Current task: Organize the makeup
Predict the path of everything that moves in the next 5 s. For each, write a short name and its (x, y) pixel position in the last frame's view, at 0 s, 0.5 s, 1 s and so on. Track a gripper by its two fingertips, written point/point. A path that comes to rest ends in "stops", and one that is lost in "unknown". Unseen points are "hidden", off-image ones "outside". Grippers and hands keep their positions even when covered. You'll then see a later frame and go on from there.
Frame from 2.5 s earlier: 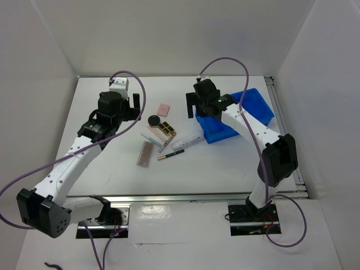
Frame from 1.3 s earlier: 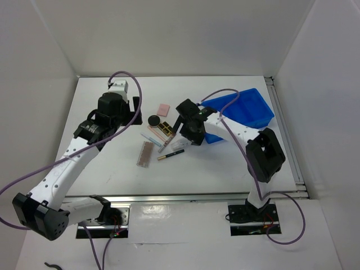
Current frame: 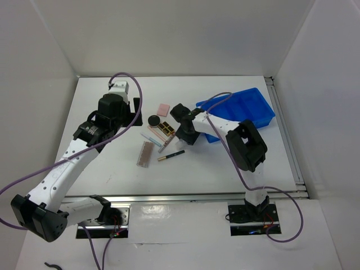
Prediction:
white plastic bottle: (188, 139) hidden hidden hidden (261, 96) (255, 107) (254, 110) (254, 110) (254, 110) (254, 109) hidden
robot's right gripper: (181, 139)/(189, 143) (172, 107)/(181, 109) (199, 86)/(208, 88) (247, 84)/(255, 89) (258, 86)/(265, 92) (251, 106)/(255, 113) (258, 99)/(266, 113) (259, 97)/(262, 100) (258, 114)/(261, 116) (255, 112)/(258, 114) (230, 101)/(239, 105)

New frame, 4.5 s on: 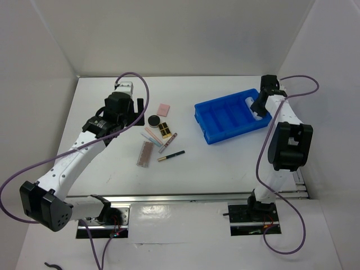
black and gold makeup pen: (171, 156) (171, 156) (171, 156) (171, 156) (174, 161) (183, 173) (190, 183) (195, 188) (193, 175) (192, 129) (217, 108)
slim red and silver tube: (168, 143) (168, 143) (168, 143) (168, 143) (172, 143) (178, 141) (186, 139) (194, 135) (200, 133) stops
robot's left gripper: (121, 115)/(142, 116) (121, 116)/(142, 116) (115, 118)/(136, 116) (114, 118)/(135, 116) (114, 118)/(135, 116) (117, 119)/(137, 118) (119, 121)/(139, 120) (118, 122)/(138, 122) stops
robot's right gripper: (255, 112)/(258, 114) (230, 101)/(239, 105) (167, 134)/(180, 134) (166, 137)/(174, 138) (171, 138)/(174, 138) (172, 132)/(186, 134) (185, 164)/(203, 167) (199, 183)/(210, 187) (195, 177)/(197, 178) (195, 113)/(197, 113) (219, 99)/(220, 99)

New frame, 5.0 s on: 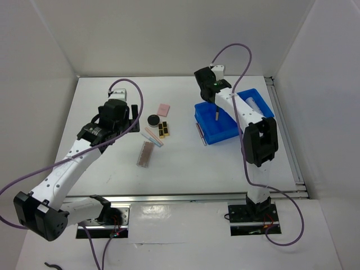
black and gold makeup pen: (217, 108) hidden (208, 128) hidden hidden (216, 123) hidden (220, 120) (219, 121) (214, 123) (213, 123)
slim red and silver tube: (201, 134) (201, 134) (201, 134) (201, 134) (201, 134) (199, 135) (198, 128) (214, 111) (221, 117) hidden hidden
robot's left gripper: (115, 123)/(136, 123) (115, 123)/(136, 123) (115, 123)/(136, 123) (115, 123)/(135, 122) (114, 123)/(135, 122) (114, 123)/(134, 122) (113, 123)/(134, 122) (113, 123)/(134, 122) (113, 123)/(134, 122) (108, 126)/(129, 122) (98, 130)/(118, 122)
robot's right gripper: (219, 99)/(220, 99) (203, 106)/(217, 104) (197, 117)/(198, 116) (194, 130)/(197, 130) (198, 128)/(205, 127) (199, 135)/(205, 134) (191, 135)/(192, 134) (219, 107)/(220, 107) (214, 114)/(225, 113) (170, 113)/(177, 111) (152, 138)/(158, 135)

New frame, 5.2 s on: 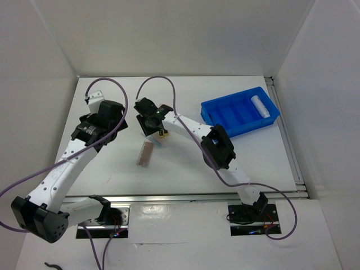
thin pink stick: (154, 136) (155, 136) (158, 138) (161, 139) (161, 139) (161, 139) (165, 140) (181, 129) (206, 119) (214, 124) hidden
thin light blue stick: (151, 140) (153, 140) (157, 141) (159, 142) (159, 142) (159, 142) (158, 142) (157, 143) (158, 142) (161, 141) (164, 140)
black and gold lipstick: (166, 129) (166, 129) (167, 129) hidden hidden hidden hidden hidden (173, 126) stops
robot's right gripper: (147, 134)/(152, 132) (151, 136)/(155, 134) (155, 138)/(160, 136) (158, 140)/(167, 136) (160, 138)/(166, 136) (162, 140)/(167, 138) (164, 142)/(165, 141) (177, 128)/(179, 127) (215, 117)/(216, 117) (205, 115)/(214, 114) (162, 141)/(171, 137)

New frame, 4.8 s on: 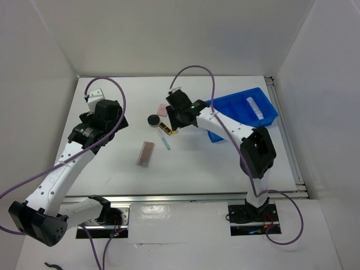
thin light blue stick: (164, 140) hidden (163, 140) hidden (212, 116) (210, 121) hidden hidden (210, 121) stops
black and gold lipstick: (173, 126) hidden hidden (173, 126) (173, 126) (173, 126) (173, 126) (176, 122) (181, 114) hidden (226, 115)
robot's left gripper: (100, 128)/(120, 119) (97, 127)/(117, 118) (96, 127)/(117, 118) (97, 127)/(117, 119) (97, 128)/(118, 120) (98, 128)/(118, 120) (98, 128)/(118, 120) (98, 128)/(118, 120) (98, 128)/(118, 121) (106, 130)/(126, 125) (107, 129)/(128, 124)
robot's right gripper: (176, 125)/(186, 122) (162, 146)/(171, 142) (163, 147)/(164, 146) (193, 108)/(195, 108) (211, 115)/(214, 114) (200, 109)/(208, 108) (167, 119)/(180, 117) (171, 129)/(180, 128) (181, 115)/(185, 114) (228, 100)/(232, 100) (220, 107)/(233, 108)

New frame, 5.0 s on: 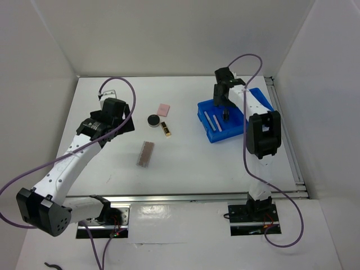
blue divided tray: (237, 115) (237, 115) (237, 115) (237, 115) (237, 115) (237, 115) (237, 115) (234, 115) (210, 120) (201, 122) (200, 122)
white plastic bottle: hidden hidden (253, 109) (253, 109) hidden hidden hidden (250, 109) (231, 115) (222, 118) (220, 119)
black and gold makeup pen: (209, 124) (209, 124) hidden hidden (209, 124) (209, 124) (209, 124) (205, 124) (180, 126) (170, 127) (169, 127)
thin pink stick: (217, 123) (217, 123) (217, 123) (217, 123) (217, 123) (217, 123) (217, 123) (214, 123) (188, 126) (178, 127) (178, 127)
thin light blue stick: (210, 121) (210, 121) (210, 121) (210, 121) (210, 121) (210, 121) (210, 121) (207, 121) (184, 123) (174, 124) (173, 124)
black and gold lipstick: (226, 115) (227, 116) (227, 116) (227, 116) (227, 116) (227, 116) (228, 115) (226, 116) (205, 120) (196, 121) (196, 121)
black and gold lipstick: (165, 129) (165, 129) (166, 129) (170, 130) (227, 97) (226, 115) (223, 117) (220, 117) (197, 121) (188, 123) (187, 123)
robot's left gripper: (107, 129)/(128, 124) (106, 129)/(126, 123) (99, 128)/(119, 120) (98, 129)/(118, 120) (108, 129)/(128, 122) (113, 131)/(133, 126) (115, 131)/(134, 127) (113, 130)/(133, 125) (111, 130)/(131, 125) (116, 124)/(136, 119) (130, 142)/(148, 141)
robot's right gripper: (220, 106)/(233, 107) (189, 107)/(200, 105) (158, 130)/(171, 125) (167, 129)/(171, 128) (225, 94)/(229, 95) (224, 112)/(231, 112) (212, 110)/(226, 111) (197, 123)/(212, 122) (167, 128)/(177, 126) (163, 121)/(176, 119) (189, 103)/(205, 104)

